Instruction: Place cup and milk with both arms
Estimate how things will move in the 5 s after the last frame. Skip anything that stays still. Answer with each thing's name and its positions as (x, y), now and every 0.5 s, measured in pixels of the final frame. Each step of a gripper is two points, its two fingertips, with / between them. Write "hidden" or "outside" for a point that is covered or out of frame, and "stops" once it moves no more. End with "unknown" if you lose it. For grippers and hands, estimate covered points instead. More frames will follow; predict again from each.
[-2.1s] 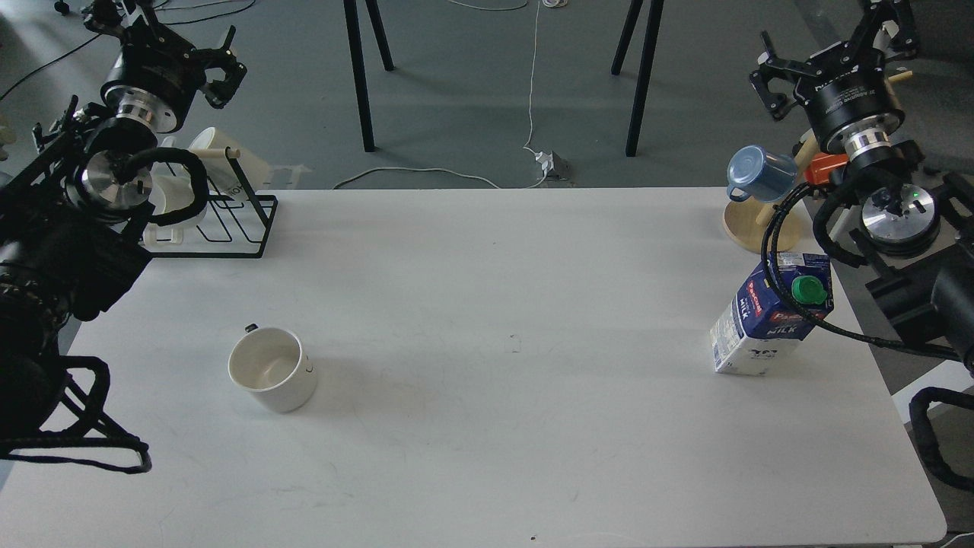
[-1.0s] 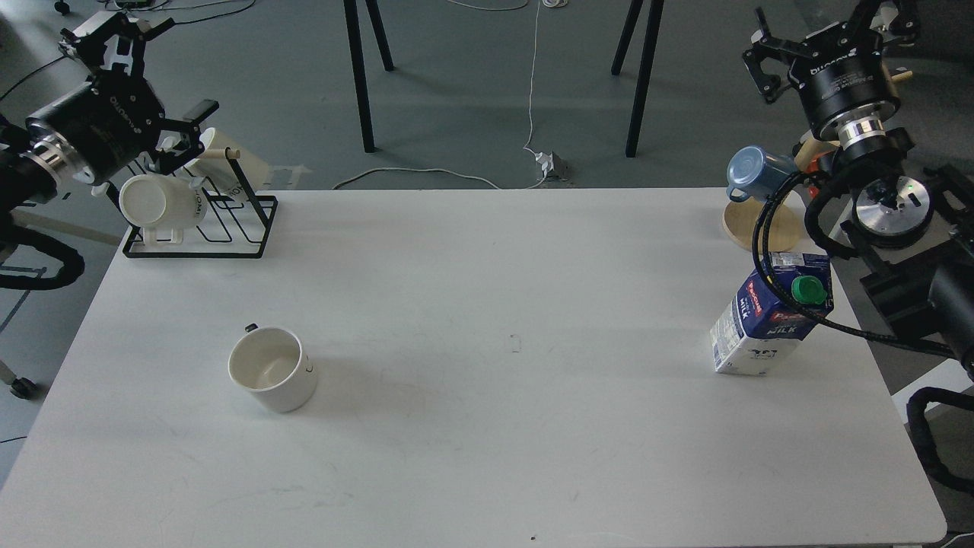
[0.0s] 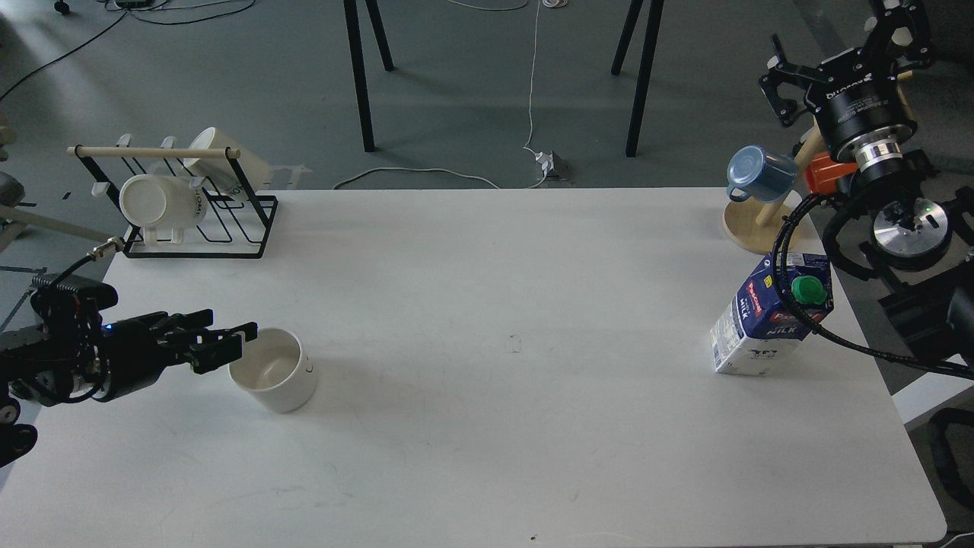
white cup with black handle: (272, 368) (271, 368) (288, 350) (402, 327) (495, 344) (495, 359) stops
robot's left gripper: (241, 327)/(200, 316) (233, 349)/(230, 348) (254, 332)/(254, 332) (414, 285)/(413, 284) (480, 317)/(472, 309) (487, 323)/(463, 296) (452, 81)/(428, 124) outside/(289, 62) outside/(252, 51) outside/(245, 51) outside/(237, 49)
robot's right gripper: (859, 1)/(773, 44) (863, 5)/(777, 48) (885, 16)/(798, 59) outside outside outside outside/(905, 49) outside/(938, 241) (912, 385)/(834, 395) (827, 350)/(755, 360) (818, 335)/(747, 345)

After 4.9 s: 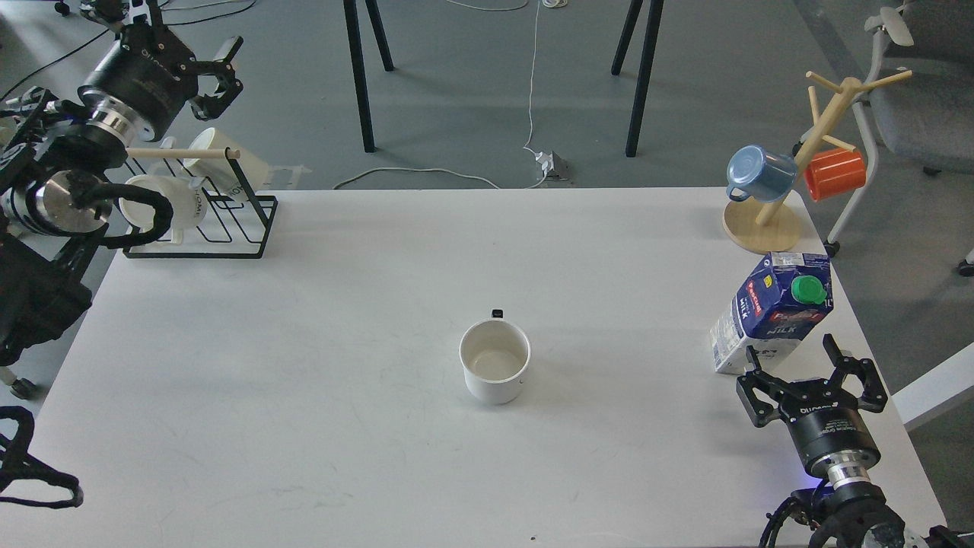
blue and white milk carton: (772, 315) (769, 310) (767, 309) (769, 307) (771, 307) (765, 298) (757, 295) (751, 291) (731, 286) (617, 319) (582, 327)
robot's left gripper: outside/(238, 49) outside/(238, 50) outside/(221, 56) outside/(220, 56) outside/(216, 59) outside/(213, 62) outside/(211, 64) outside/(210, 65) outside/(211, 65) outside/(208, 65) (142, 5)/(200, 72)
robot's right gripper: (818, 339)/(748, 349) (805, 330)/(735, 340) (789, 330)/(720, 340) (805, 325)/(734, 331) (791, 322)/(728, 325) (780, 321)/(746, 322) (763, 321)/(750, 322) (759, 321)/(756, 321) (744, 317)/(742, 317) (637, 351)/(634, 352) (604, 357)/(584, 365)

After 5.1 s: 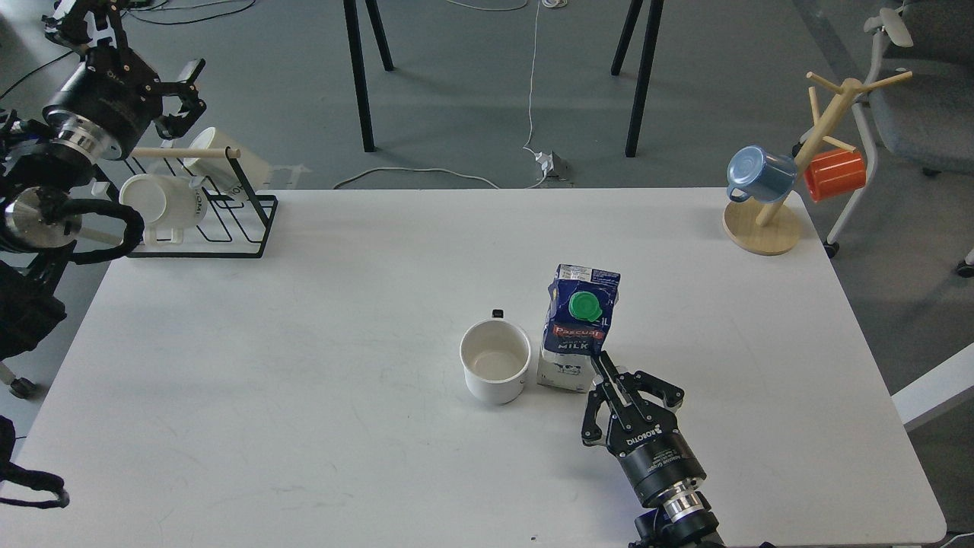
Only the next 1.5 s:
robot's left gripper: (141, 4)/(200, 71) (139, 1)/(198, 68) outside/(192, 57) (113, 28)/(190, 79)
robot's right gripper: (609, 356)/(582, 367) (638, 368)/(575, 395) (805, 337)/(731, 369) (932, 82)/(832, 121)

